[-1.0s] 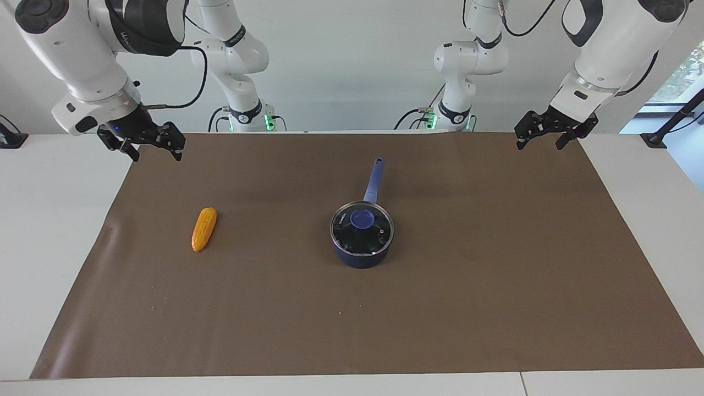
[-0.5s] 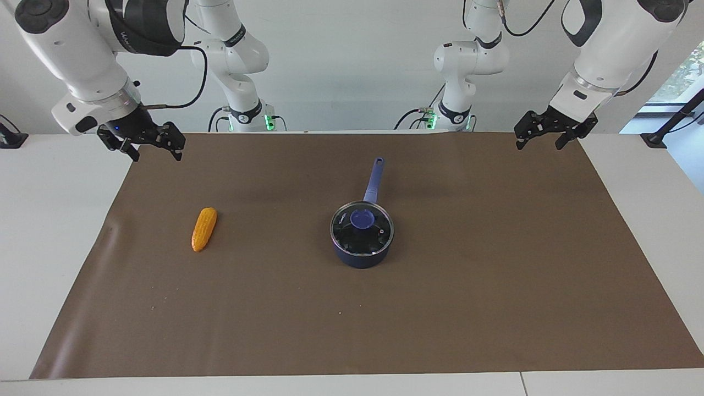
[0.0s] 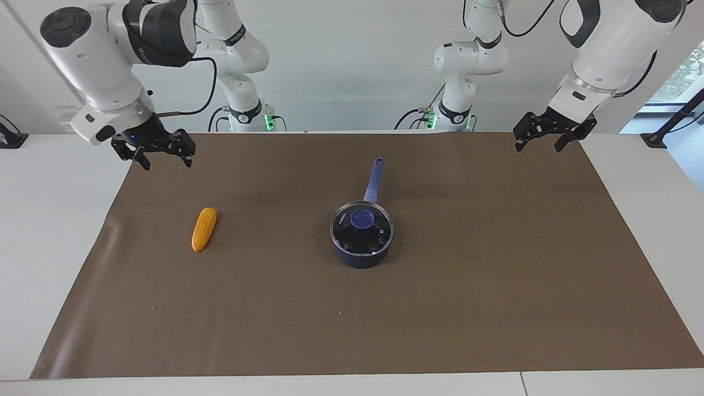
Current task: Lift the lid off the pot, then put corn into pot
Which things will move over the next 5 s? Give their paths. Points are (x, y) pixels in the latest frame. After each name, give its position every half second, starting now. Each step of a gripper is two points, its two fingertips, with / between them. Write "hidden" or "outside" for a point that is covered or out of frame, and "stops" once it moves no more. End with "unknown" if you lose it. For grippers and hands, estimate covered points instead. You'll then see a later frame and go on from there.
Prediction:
yellow corn cob: (204, 229) (204, 229) (204, 229) (204, 229) (203, 229) (204, 230) (212, 228) (215, 229) (240, 226) (310, 216) (355, 223)
glass lid with blue knob: (362, 228) (362, 228) (362, 228) (362, 228) (362, 228) (362, 228) (362, 228) (363, 224) (402, 204) (497, 204) (534, 219)
robot's left gripper: (518, 151)/(555, 151) (416, 184)/(451, 183) (355, 219)/(388, 216) (350, 221)/(383, 219) (348, 224)/(381, 222) (347, 224)/(379, 223) (351, 225)/(373, 224) (350, 223)/(373, 221) (376, 192)/(401, 190) (499, 195)/(524, 194) (534, 217)/(556, 219)
robot's right gripper: (157, 173)/(195, 170) (191, 206)/(221, 205) (192, 214)/(220, 215) (194, 218)/(219, 219) (196, 218)/(218, 219) (200, 218)/(213, 219) (208, 215)/(221, 215) (211, 216)/(225, 216) (222, 212)/(236, 212) (308, 201)/(323, 201) (355, 214)/(369, 214)

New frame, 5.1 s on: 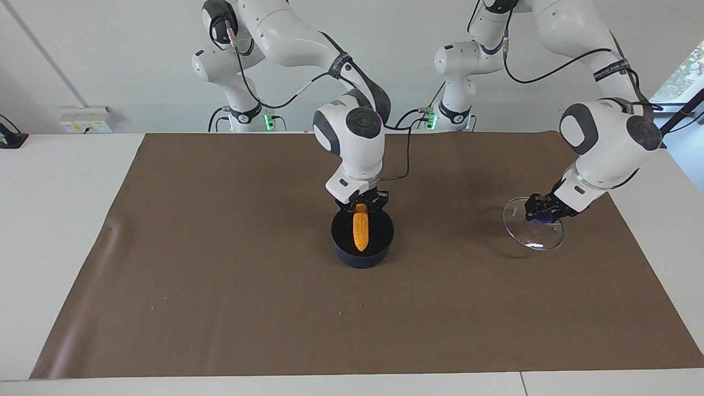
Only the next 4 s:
glass lid with blue knob: (533, 223) (525, 226) (525, 229) stops
robot's left gripper: (529, 220)/(550, 221) (520, 223)/(540, 224) (520, 226)/(541, 227) (517, 229)/(537, 227) (517, 228)/(545, 226) (533, 200)/(565, 196) (519, 154)/(553, 152) stops
robot's right gripper: (354, 216)/(367, 216) (350, 218)/(369, 218) (286, 211)/(322, 213) (171, 161)/(212, 162) (152, 153)/(193, 151) (142, 152)/(182, 152) (136, 152)/(176, 153) (135, 150)/(175, 151) (134, 147)/(175, 147)

